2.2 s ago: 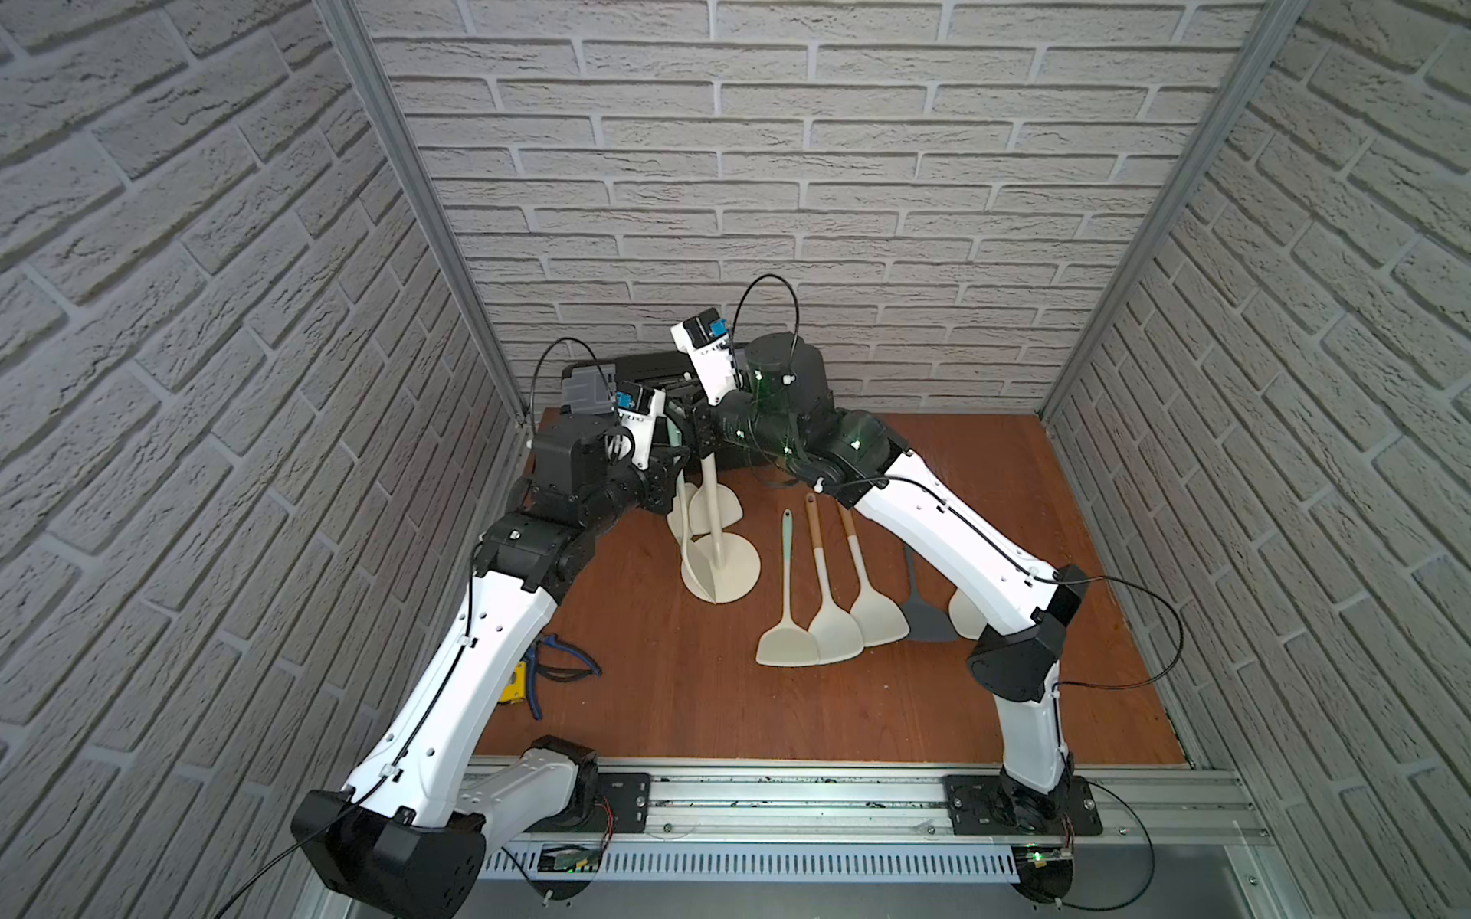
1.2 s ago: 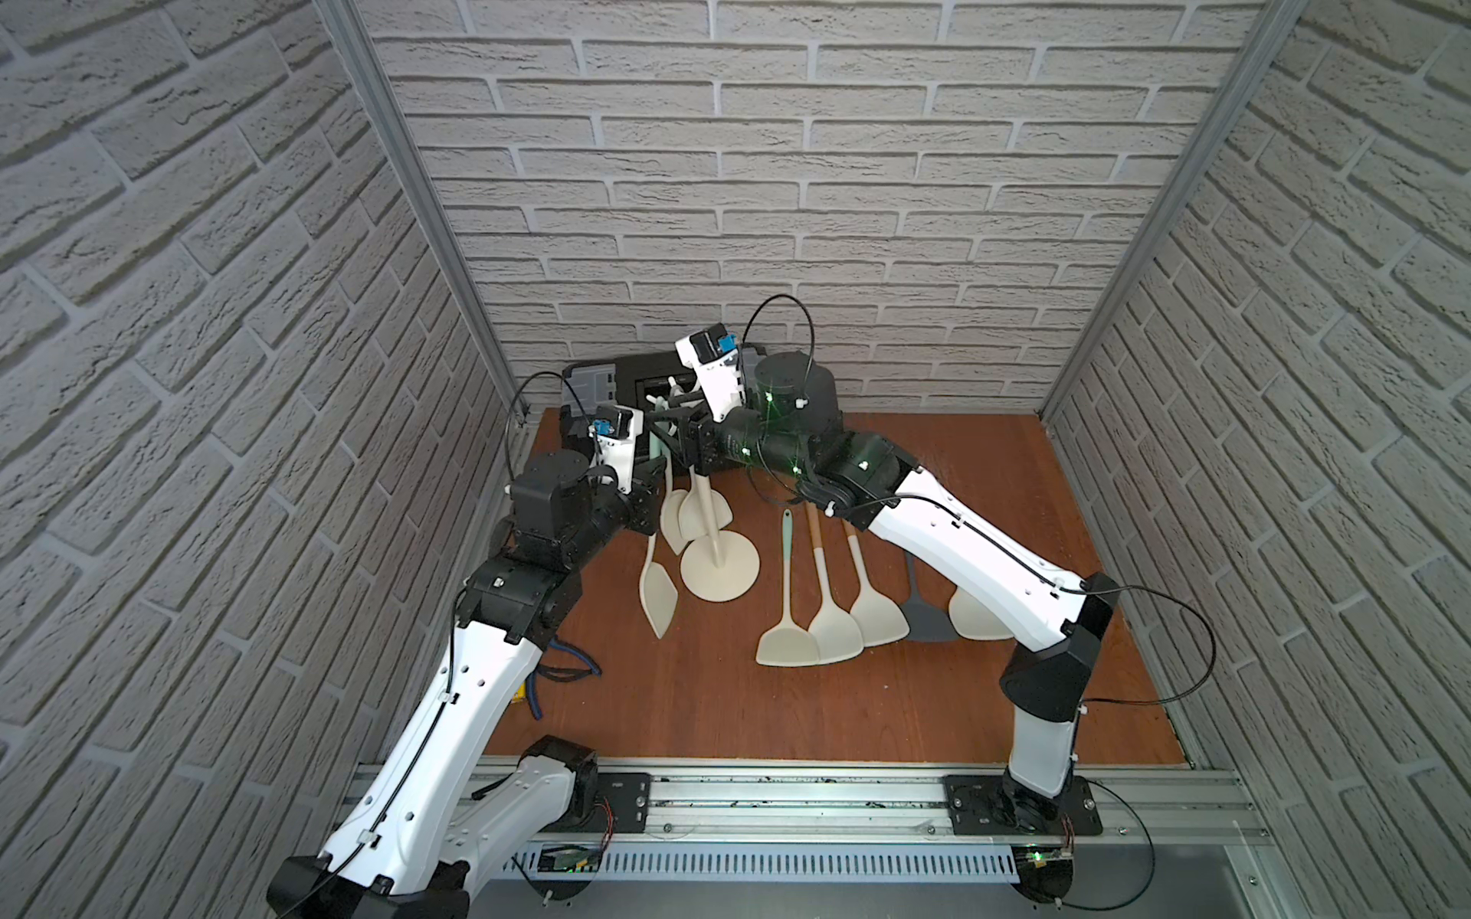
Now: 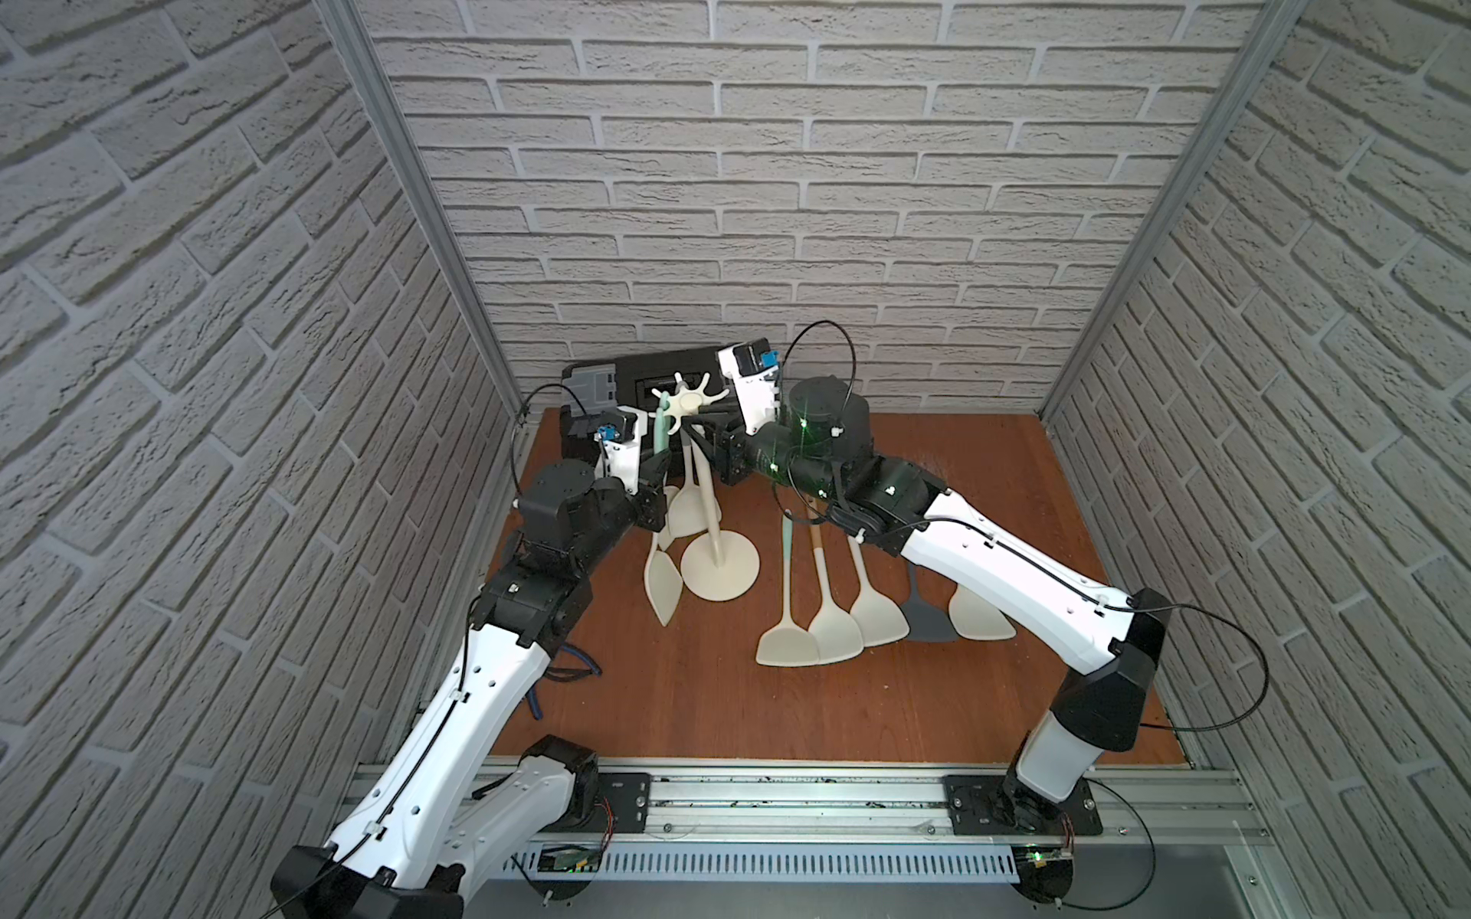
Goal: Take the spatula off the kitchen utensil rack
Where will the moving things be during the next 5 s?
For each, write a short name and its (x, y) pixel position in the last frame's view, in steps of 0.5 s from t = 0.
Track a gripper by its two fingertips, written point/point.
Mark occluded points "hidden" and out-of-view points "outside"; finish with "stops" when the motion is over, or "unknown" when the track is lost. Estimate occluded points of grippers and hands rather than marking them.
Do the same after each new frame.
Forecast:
robot's left gripper: (661, 453)/(670, 456) (677, 454)/(686, 458) (669, 449)/(678, 452) (662, 454)/(672, 456) (659, 454)/(668, 456) (674, 453)/(683, 454) (673, 451)/(681, 453) (675, 449)/(684, 452) (657, 449)/(667, 451) (632, 445)/(641, 446) (628, 450)/(638, 451)

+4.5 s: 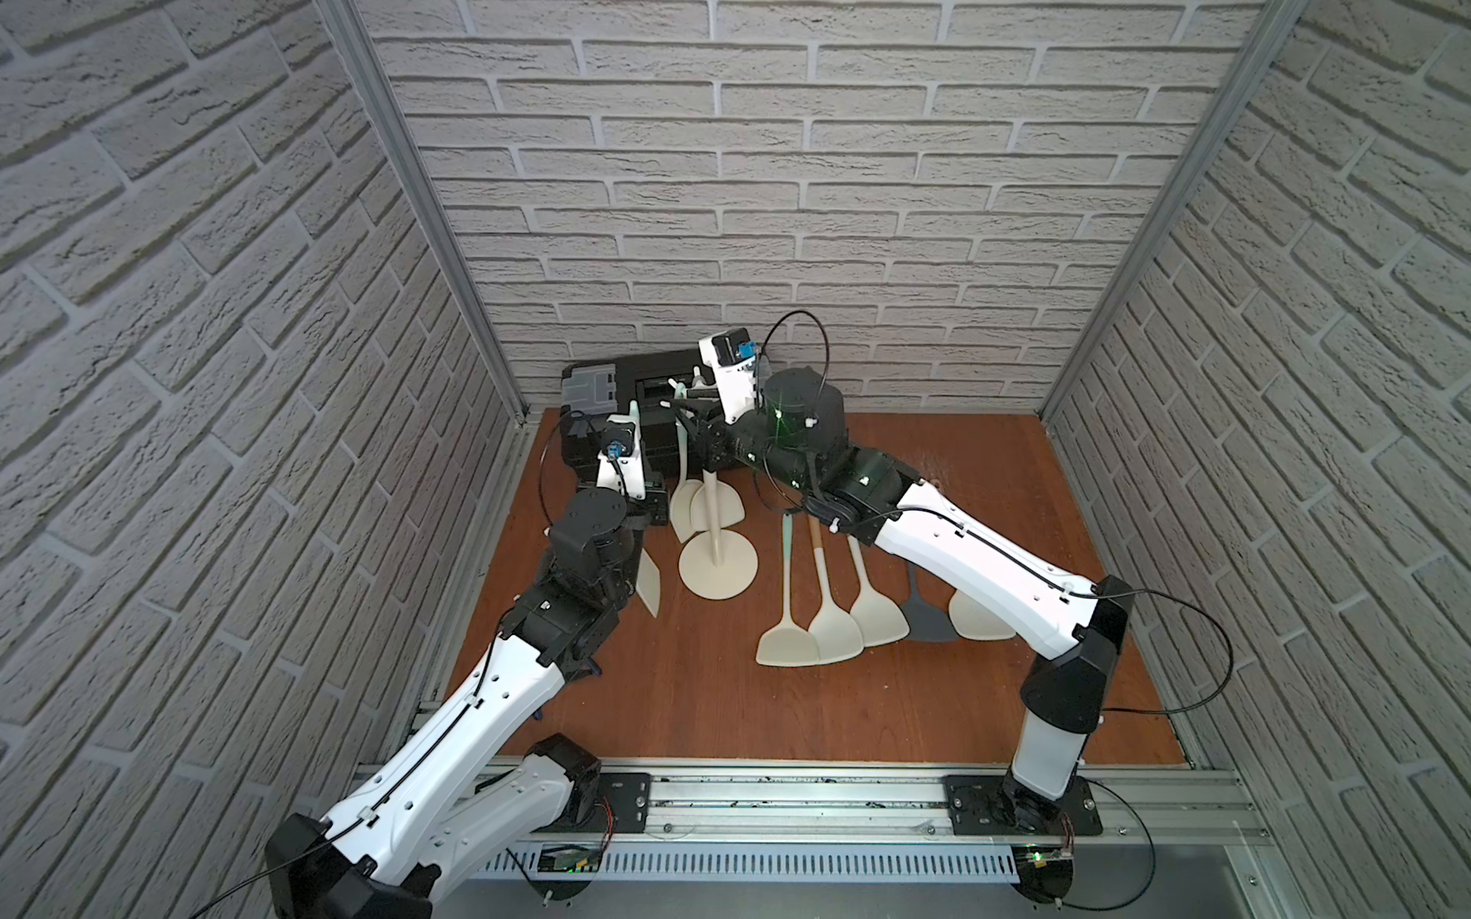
cream spatula with mint handle: (641, 522) (641, 527) (648, 533) (675, 543) (682, 554) (691, 556) (700, 558) (727, 555) (768, 549) (910, 507) (1021, 544)
robot's left gripper: (632, 445)/(641, 446) (628, 450)/(638, 451) (627, 445)/(637, 447) (646, 446)/(654, 446) (641, 460)/(650, 459) (639, 458)/(647, 458) (659, 456)/(665, 455) (664, 455)/(670, 455) (651, 462)/(676, 460) (635, 473)/(677, 478) (676, 479)/(717, 488)
robot's right gripper: (677, 410)/(691, 403) (660, 420)/(680, 407) (707, 460)/(726, 445) (724, 498)/(742, 480) (686, 444)/(710, 427) (692, 441)/(715, 426) (702, 540)/(721, 520) (676, 531)/(694, 514) (697, 526)/(700, 522) (899, 470)/(903, 467) (1000, 518)/(1004, 517)

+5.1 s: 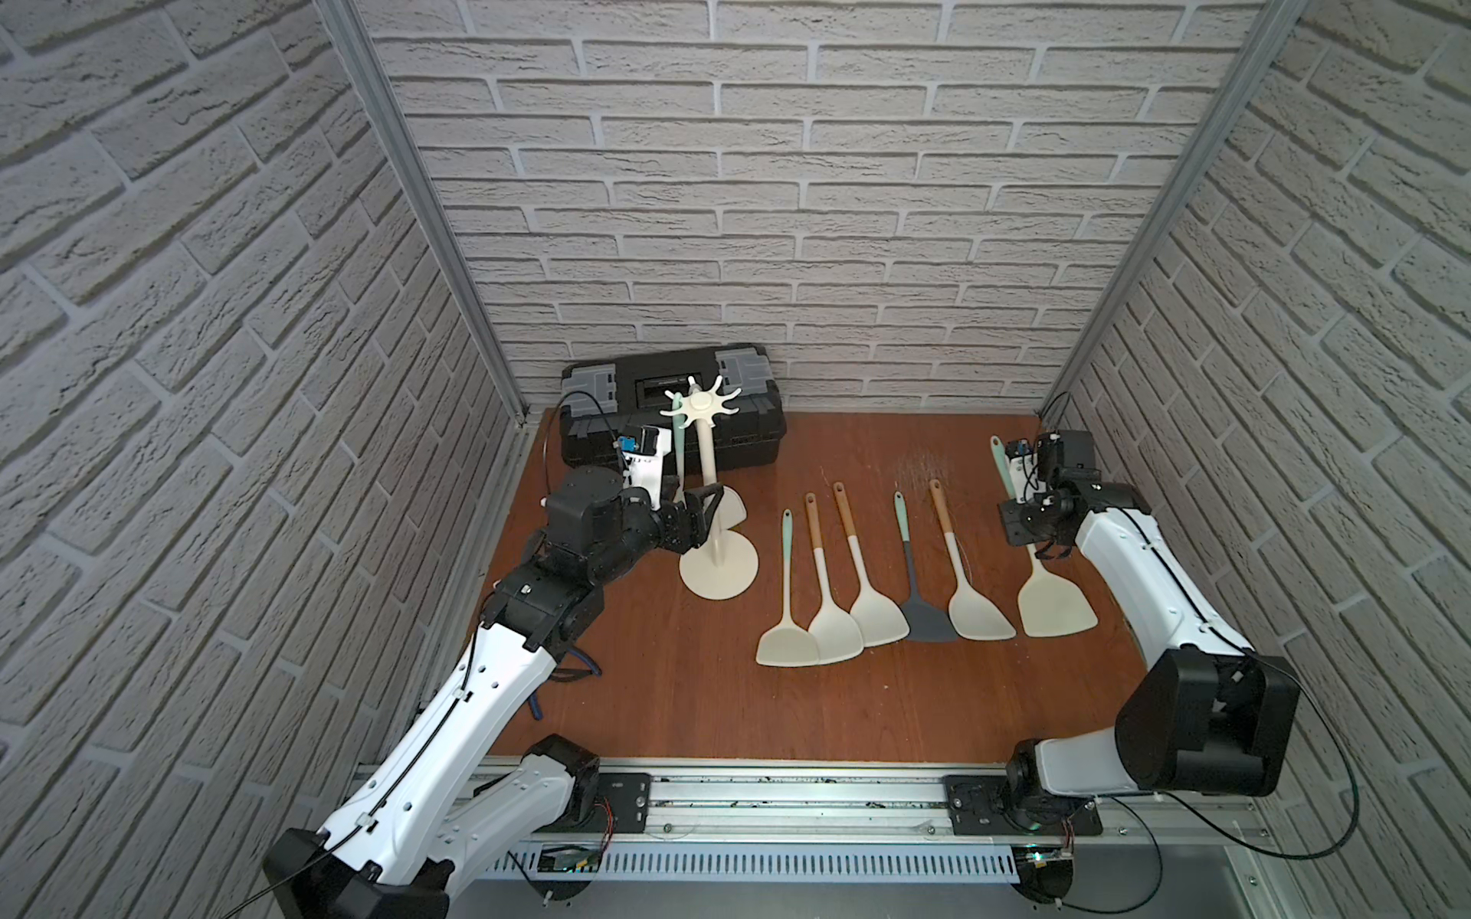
cream spatula with mint handle: (1039, 556) (1036, 577) (1027, 587) stops
robot's left gripper: (680, 480)/(720, 490) (693, 485)/(730, 495) (694, 483)/(731, 492) (693, 484)/(730, 491) (646, 470)/(691, 481) (604, 474)/(646, 477) (661, 449)/(687, 455) (679, 440)/(696, 447) (688, 428)/(694, 430) (674, 430)/(681, 433) (656, 426)/(663, 429)
robot's right gripper: (1019, 523)/(1024, 522) (1027, 559)/(1031, 558) (1011, 555)/(1015, 555) (1001, 558)/(1018, 559) (986, 500)/(1005, 500) (851, 391)/(864, 388) (677, 372)/(690, 366) (664, 399)/(674, 393) (670, 399)/(679, 394) stops

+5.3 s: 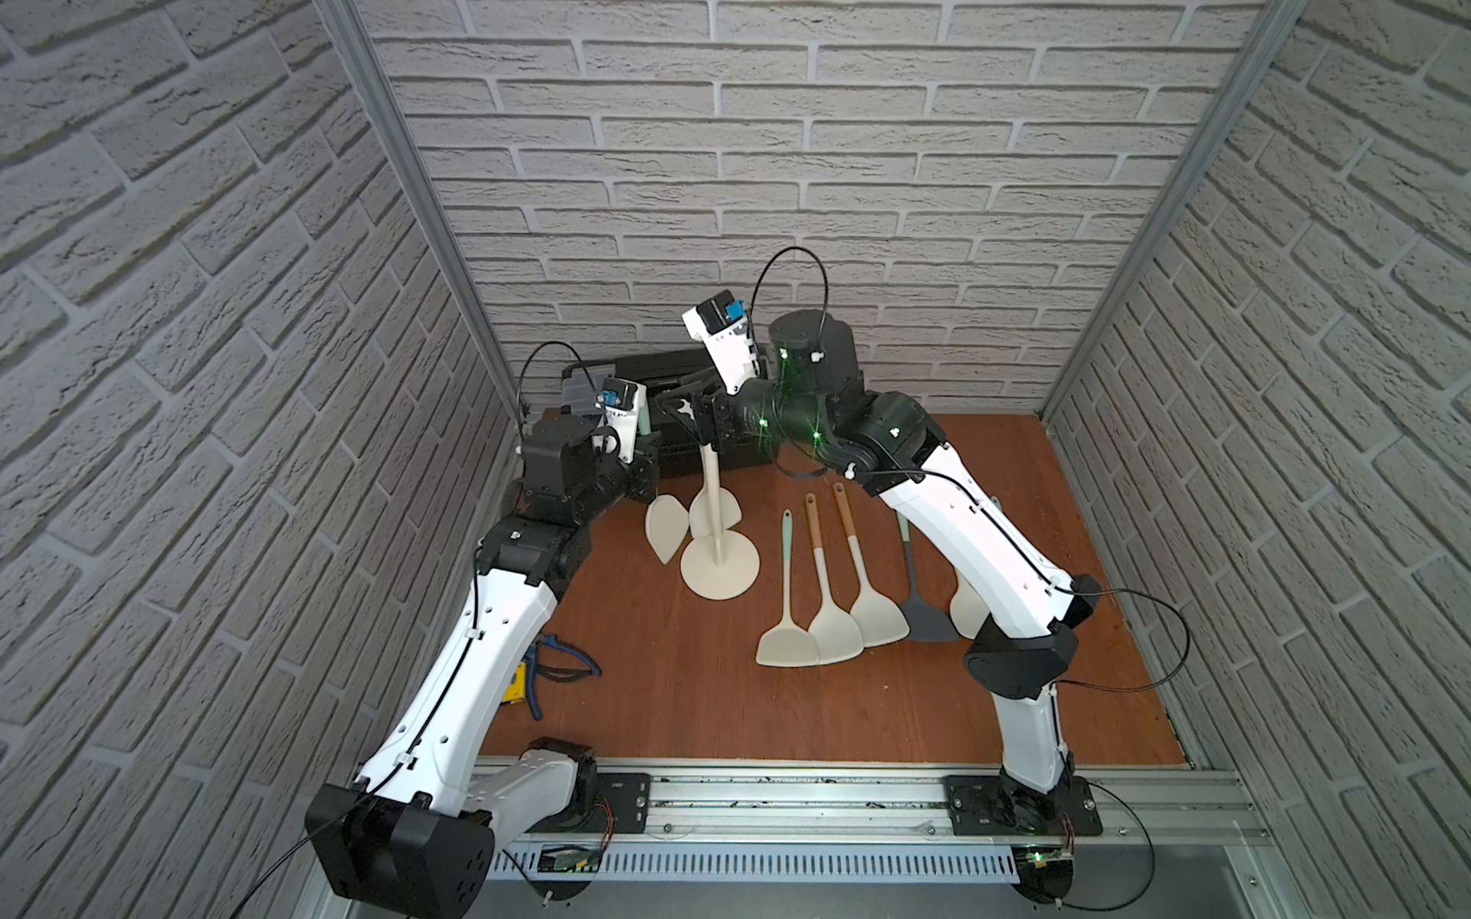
cream spatula with mint handle: (657, 487) (672, 507) (687, 526) (703, 545) (714, 554) (707, 552) (701, 551) (701, 553) (701, 556) (644, 590) (657, 588)
robot's left gripper: (652, 436)/(659, 438) (657, 464)/(663, 467) (704, 475)/(707, 478) (711, 476)/(713, 479) (715, 485)/(718, 488) (711, 482)/(714, 485) (707, 500)/(727, 510) (687, 548)/(711, 551) (701, 540)/(707, 540) (645, 574)/(650, 574) (662, 571)/(667, 571)
robot's right gripper: (659, 400)/(681, 385) (740, 470)/(759, 450) (736, 604)/(753, 582) (727, 610)/(744, 589) (749, 585)/(770, 568) (724, 613)/(726, 611) (731, 614)/(732, 614) (732, 613)/(733, 612) (725, 621)/(734, 616) (749, 610)/(771, 597) (782, 604)/(806, 593)

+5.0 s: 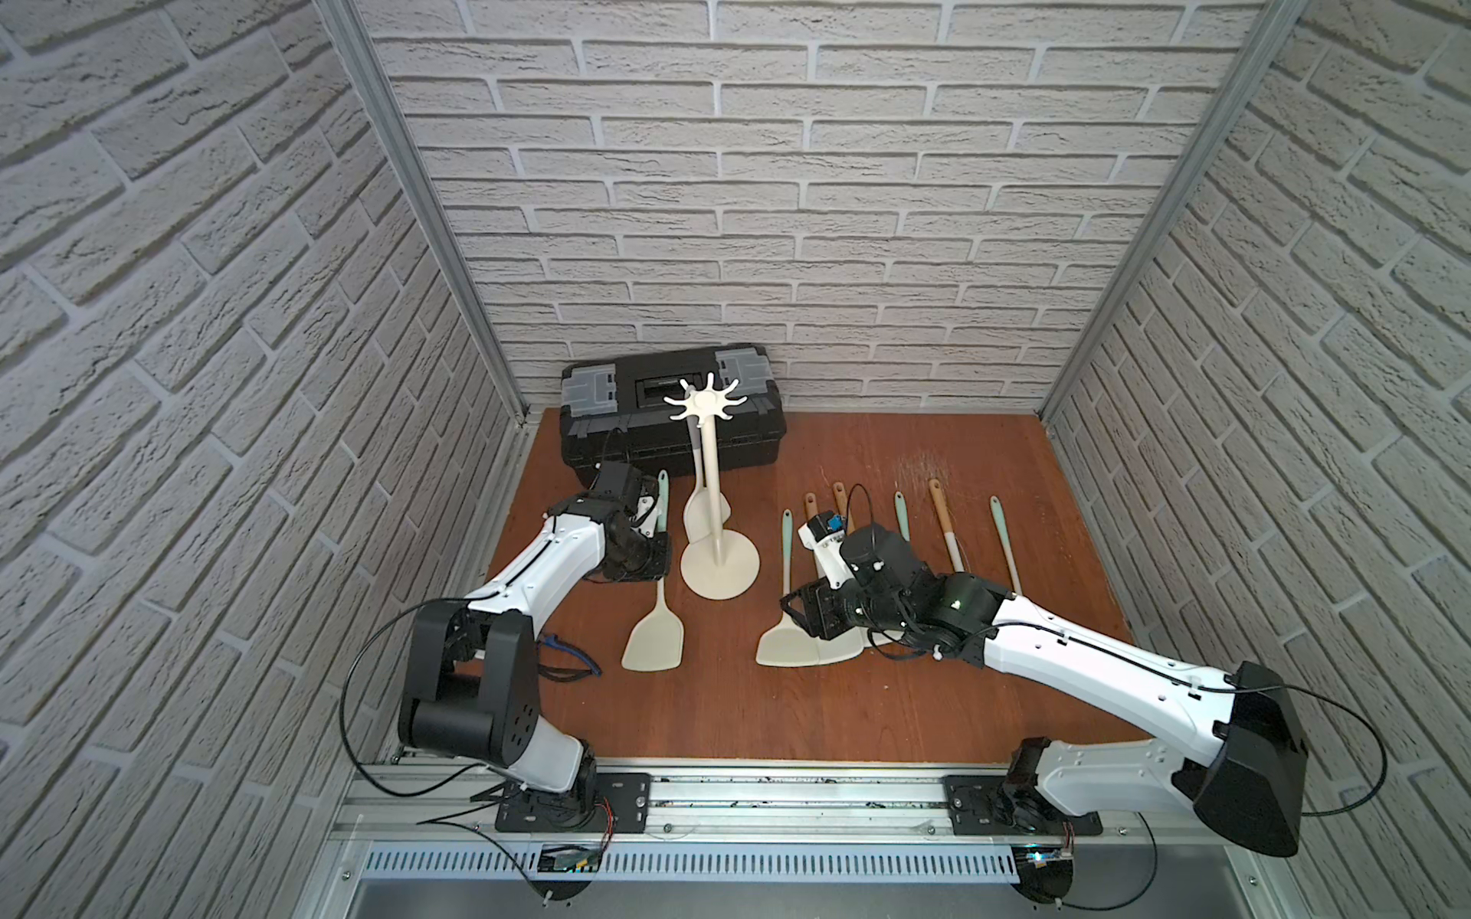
cream spatula with grey handle: (703, 478) (703, 478) (703, 478) (703, 478) (703, 478) (703, 478) (692, 455) (687, 469) (674, 471) (675, 519) (722, 553)
robot's left gripper: (662, 571)/(667, 571) (656, 580)/(661, 579) (656, 581)/(670, 581) (643, 545)/(667, 545) (654, 485)/(680, 492) (676, 445)/(697, 453) (696, 427)/(705, 431) (683, 429)/(688, 432) (667, 426)/(673, 429) (653, 470)/(659, 473) (713, 503)/(716, 506)
robot's right gripper: (782, 604)/(806, 593) (794, 596)/(817, 586) (793, 597)/(817, 587) (779, 510)/(803, 500) (734, 383)/(760, 372) (679, 403)/(704, 390) (682, 407)/(706, 393) (686, 406)/(710, 392) (680, 413)/(706, 395) (745, 477)/(766, 452) (744, 597)/(762, 579)

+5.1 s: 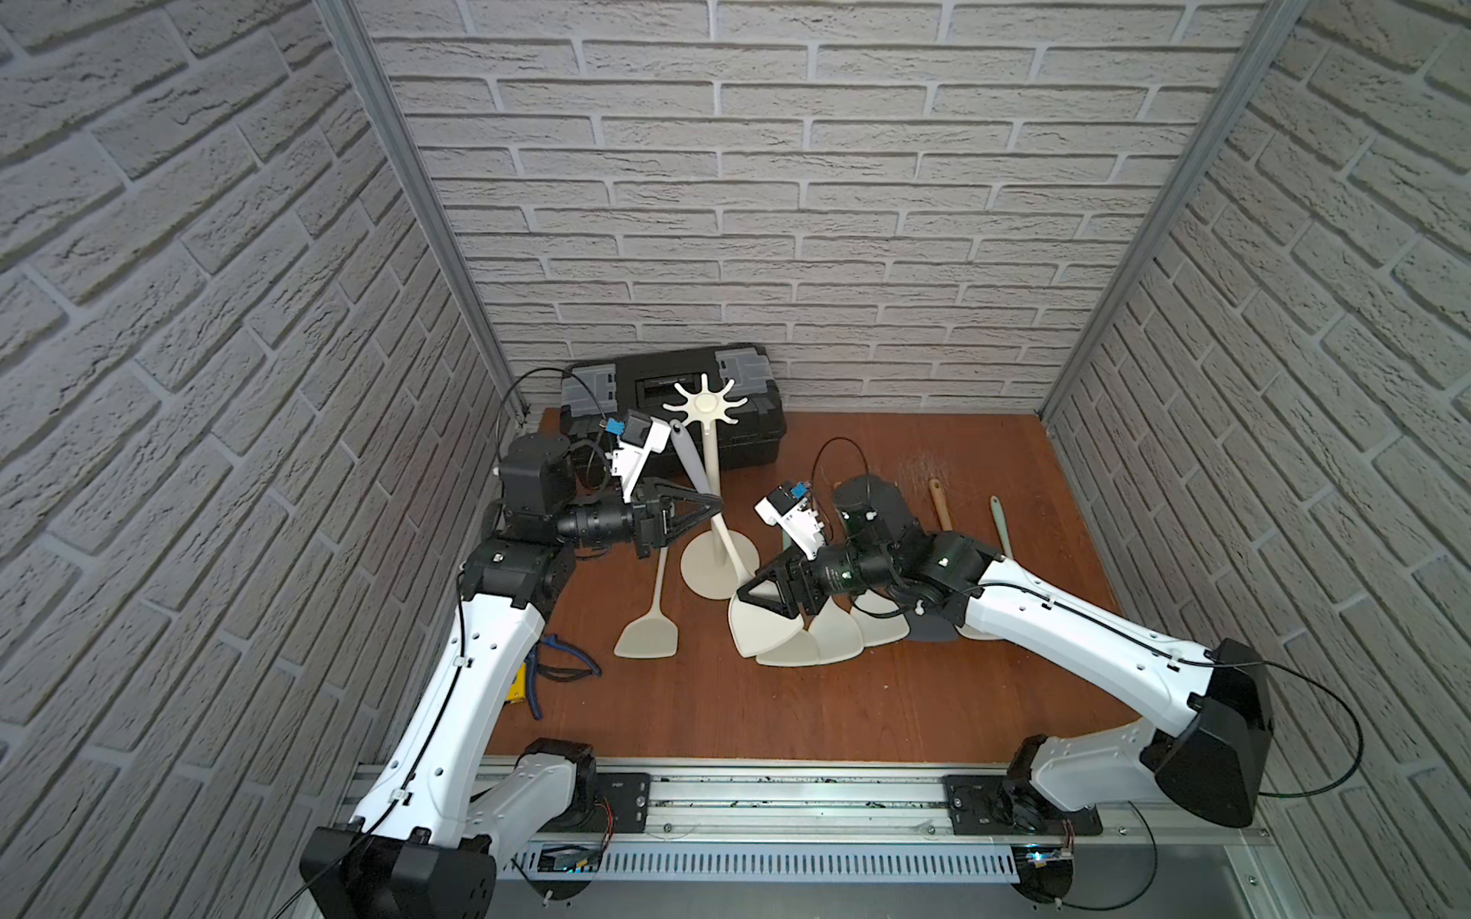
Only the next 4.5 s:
cream spatula with grey handle: (733, 558) (740, 548) (747, 537) (734, 538) (689, 556) (645, 575) (616, 585) (599, 588) stops
robot's left gripper: (718, 504)/(720, 507) (706, 483)/(719, 493) (751, 518)/(776, 526) (710, 505)/(741, 507) (738, 511)/(742, 511) (650, 536)/(656, 538) (634, 558)/(639, 560) (604, 551)/(609, 551) stops
robot's right gripper: (739, 595)/(756, 578) (738, 587)/(740, 586) (757, 572)/(760, 570) (756, 576)/(758, 574) (750, 583)/(756, 580) (755, 582)/(777, 563) (792, 580)/(817, 565) (815, 576)/(840, 564) stops

